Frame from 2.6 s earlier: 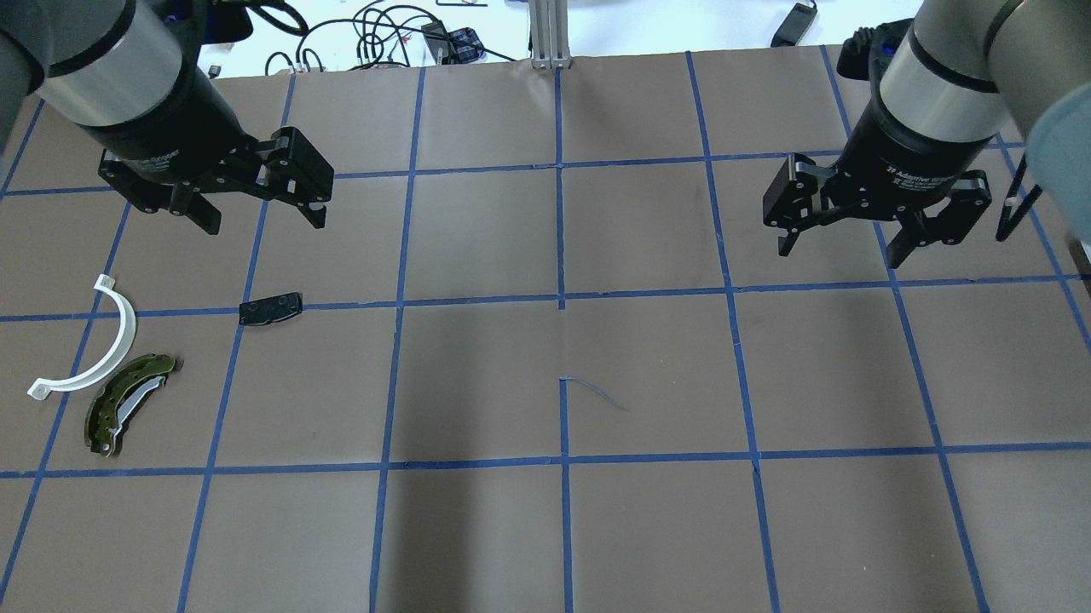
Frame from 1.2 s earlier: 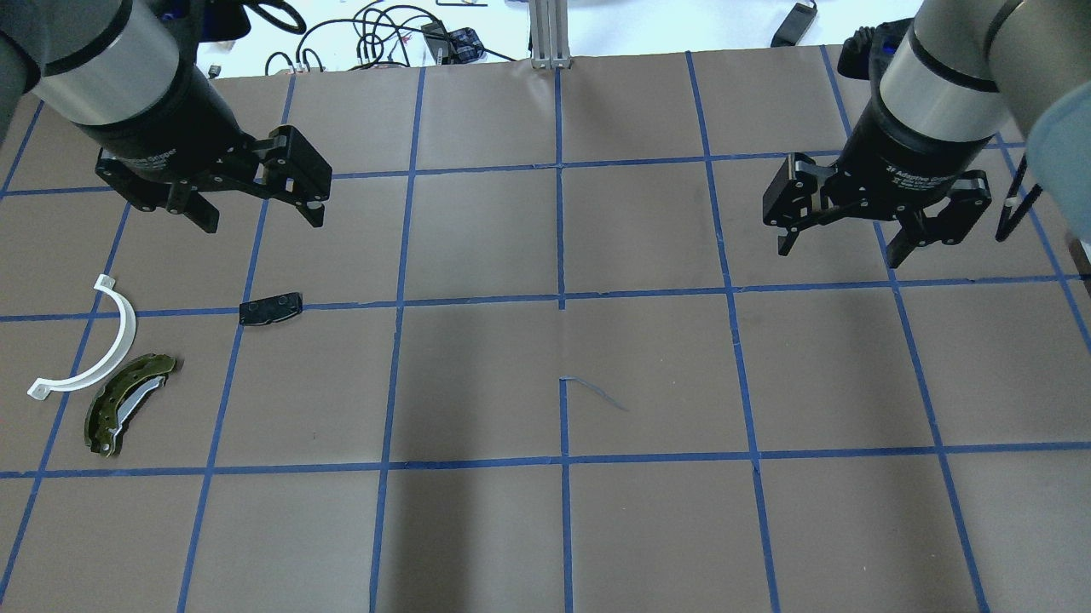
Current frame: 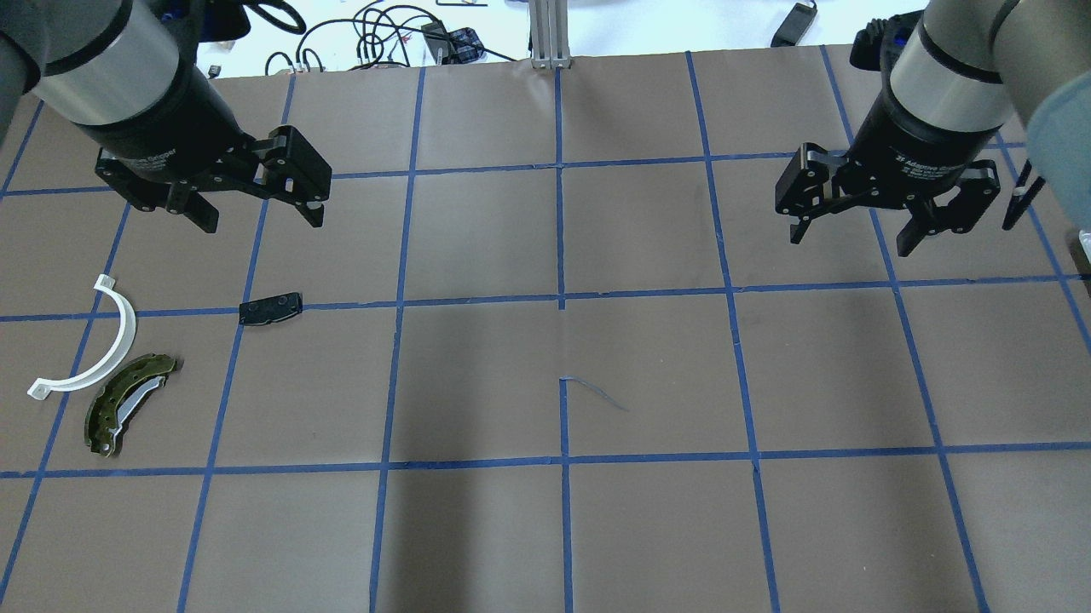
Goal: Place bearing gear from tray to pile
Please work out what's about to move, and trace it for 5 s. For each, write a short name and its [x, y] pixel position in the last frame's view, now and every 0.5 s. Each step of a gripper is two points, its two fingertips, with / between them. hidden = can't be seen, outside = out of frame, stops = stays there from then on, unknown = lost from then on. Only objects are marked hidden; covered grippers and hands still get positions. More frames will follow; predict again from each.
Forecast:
robot's right gripper: [818, 229]/[917, 242] [924, 213]/[1022, 223] [1017, 209]/outside outside outside outside outside outside outside outside outside

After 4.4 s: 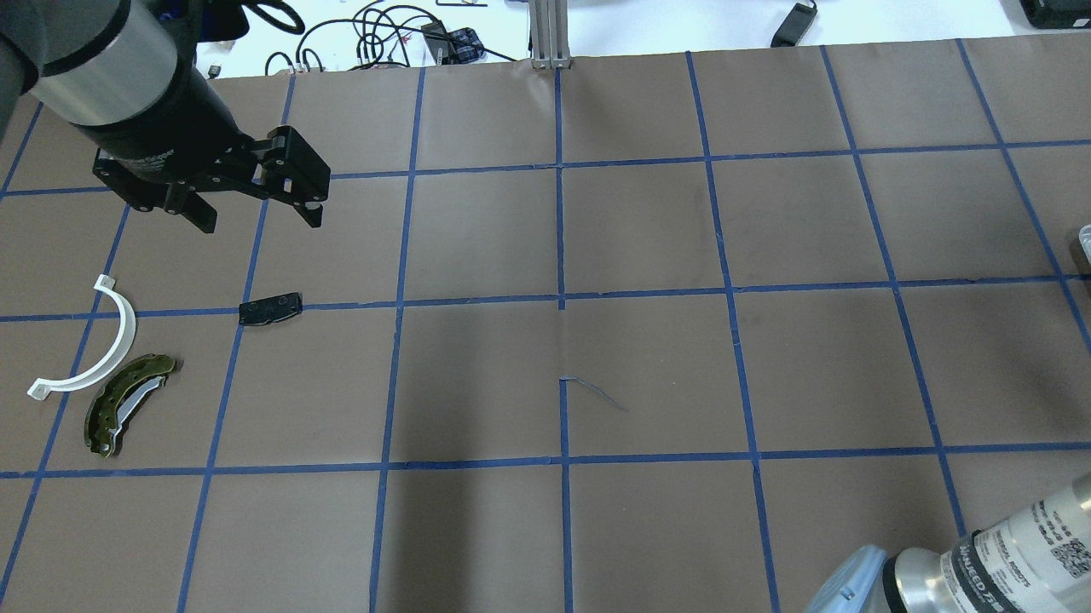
small black bearing gear: hidden hidden hidden hidden hidden hidden hidden hidden [796, 260] [639, 286] [573, 314]
robot's right gripper: outside outside outside outside outside outside outside [981, 235]/[997, 232] [782, 256]/[800, 257] [621, 285]/[637, 288] [535, 328]/[550, 333]

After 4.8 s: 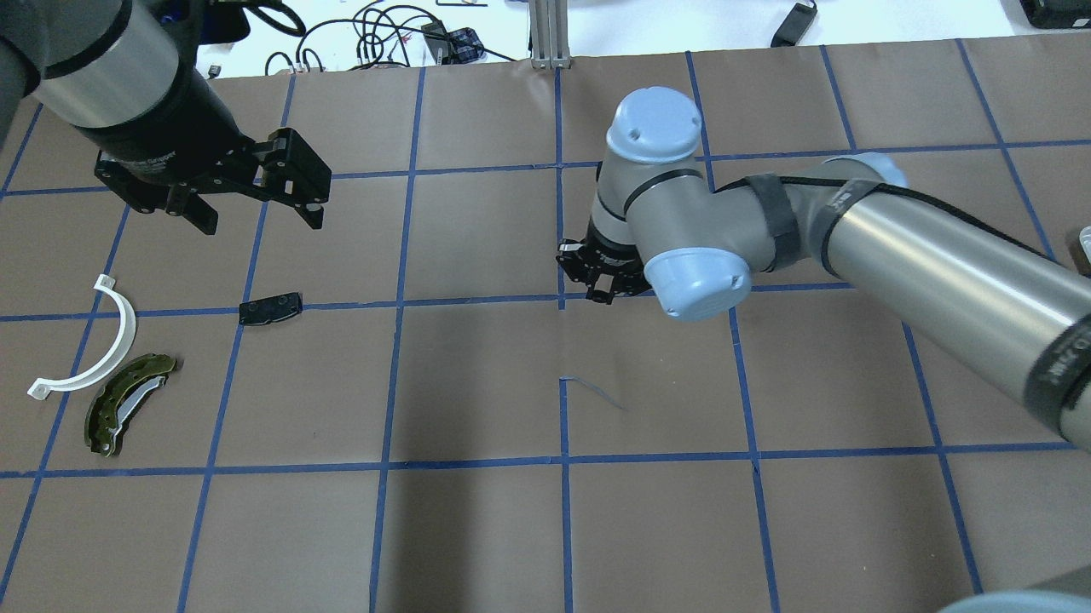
small black bearing gear: [598, 298] [529, 343] [520, 344] [518, 340] [516, 337] [516, 337] [516, 337] [516, 337] [516, 337] [515, 334] hidden
robot's left gripper: [219, 226]/[316, 220] [219, 225]/[315, 219] [217, 226]/[314, 220] [247, 243]/[337, 237] [345, 294]/[420, 287] [440, 326]/[506, 316] [485, 347]/[545, 337] [493, 344]/[552, 336] [497, 345]/[548, 338] [512, 339]/[531, 336] [462, 305]/[481, 303]
robot's right gripper: [558, 312]/[573, 317] [513, 346]/[527, 351] [498, 331]/[536, 343] [553, 291]/[615, 306] [719, 251]/[786, 262] [875, 249]/[945, 253] [1036, 275]/outside outside outside outside outside

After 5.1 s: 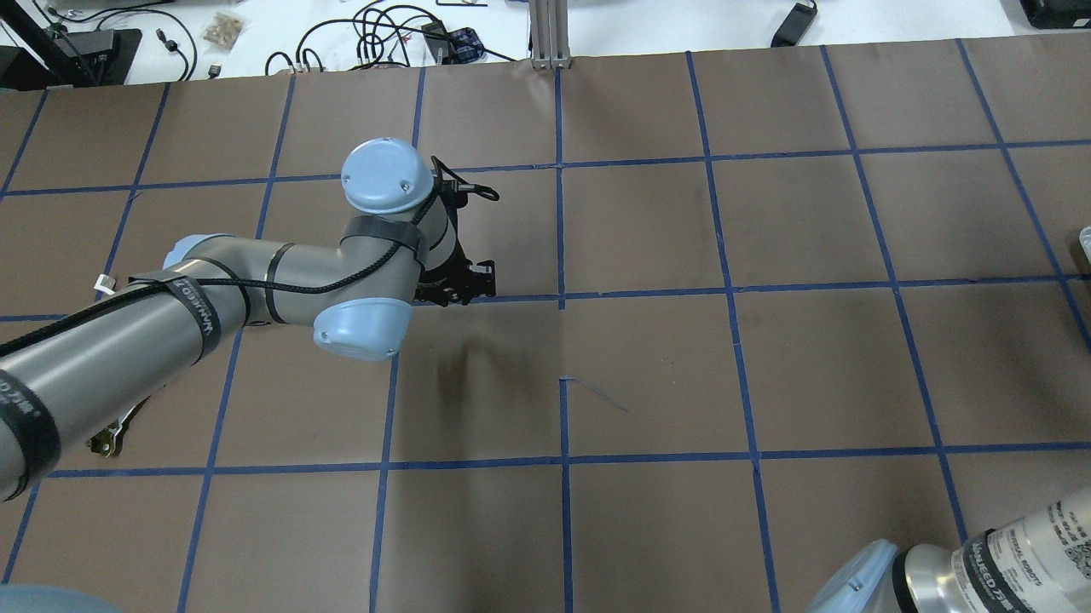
small black bearing gear: hidden hidden hidden hidden hidden hidden hidden [941, 216] [790, 231] [635, 267] [536, 320]
robot's left gripper: [446, 304]/[465, 302] [338, 324]/[358, 325] [230, 359]/[249, 362] [208, 371]/[227, 375] [204, 376]/[225, 380] [186, 361]/[243, 371] [235, 313]/[297, 315] [263, 257]/[341, 254] [269, 210]/[359, 205] [277, 186]/[365, 181] [272, 185]/[361, 179]
robot's right gripper: outside outside outside outside outside outside outside [969, 210]/[979, 209] [789, 223]/[798, 224] [616, 252]/[625, 254] [531, 318]/[540, 320]

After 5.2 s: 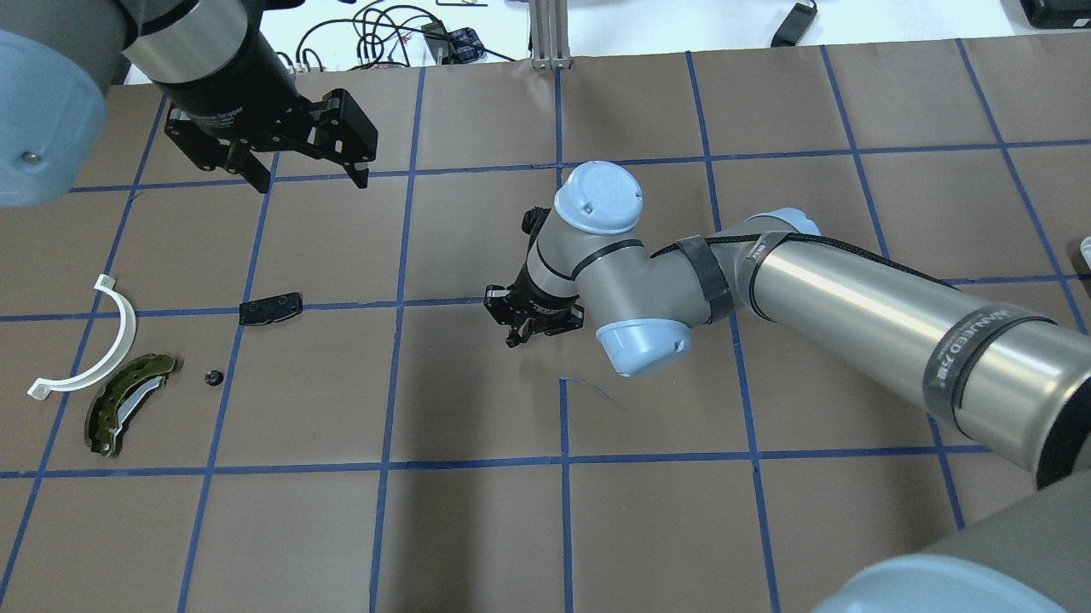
robot's left gripper: [271, 185]/[361, 180] [272, 199]/[361, 193] [311, 240]/[391, 233] [392, 286]/[459, 279] [482, 324]/[544, 314] [501, 344]/[559, 335] [501, 340]/[557, 332] [517, 345]/[539, 342] [504, 332]/[520, 330] [378, 311]/[395, 310] [246, 340]/[262, 340]
robot's right gripper: [516, 332]/[525, 334] [505, 304]/[527, 308] [543, 261]/[586, 271] [690, 220]/[737, 229] [779, 225]/[859, 234] [814, 222]/[907, 225] [788, 227]/[880, 226] [763, 240]/[853, 240] stops

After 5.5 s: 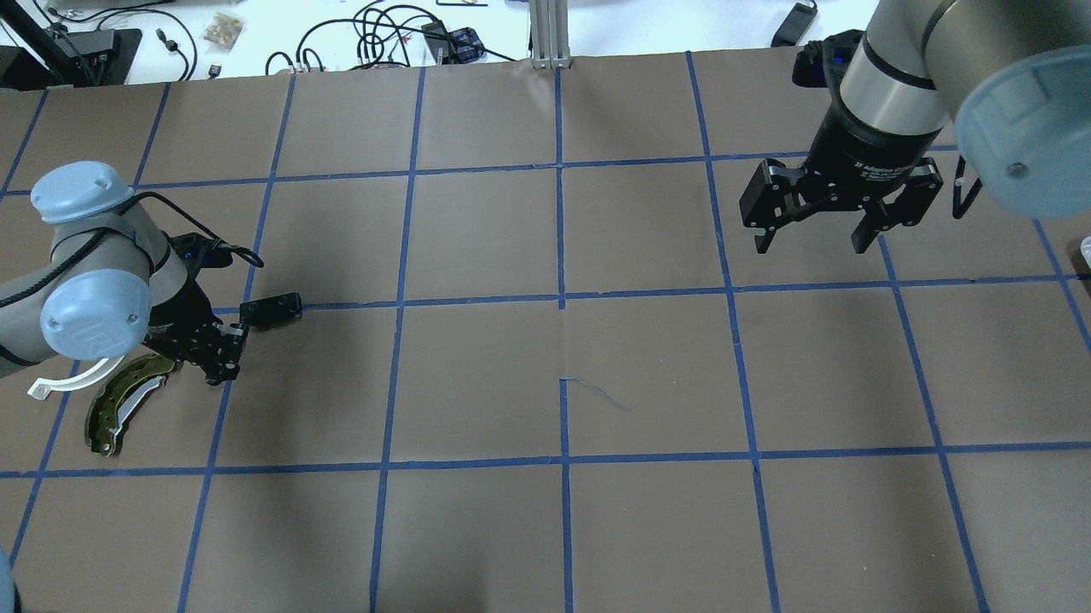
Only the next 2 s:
robot's left gripper: [220, 375]/[235, 375] [195, 364]/[244, 365] [200, 293]/[269, 288] [236, 210]/[321, 204] [239, 206]/[331, 200]

